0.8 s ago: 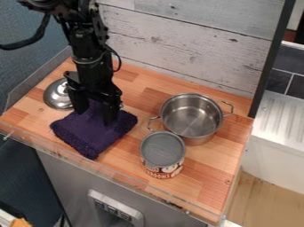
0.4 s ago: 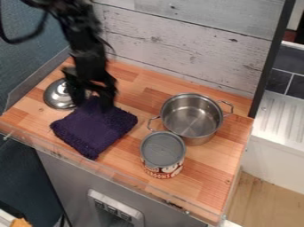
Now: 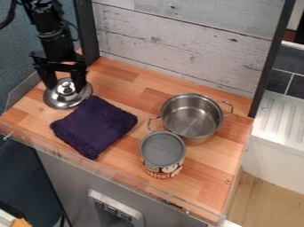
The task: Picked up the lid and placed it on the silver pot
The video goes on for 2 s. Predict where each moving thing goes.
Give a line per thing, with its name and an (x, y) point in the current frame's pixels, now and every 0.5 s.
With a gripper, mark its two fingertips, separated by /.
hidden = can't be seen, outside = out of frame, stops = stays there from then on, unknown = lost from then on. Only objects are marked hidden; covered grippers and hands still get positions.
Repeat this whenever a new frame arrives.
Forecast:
silver pot lid: (68, 93) (67, 92) (67, 91) (113, 98) (160, 105)
purple cloth: (94, 126) (94, 126) (94, 126) (100, 128) (106, 130)
black robot gripper: (51, 88)/(78, 91) (55, 89)/(73, 93) (61, 89)/(70, 91) (108, 96)/(117, 98) (154, 103)/(163, 106)

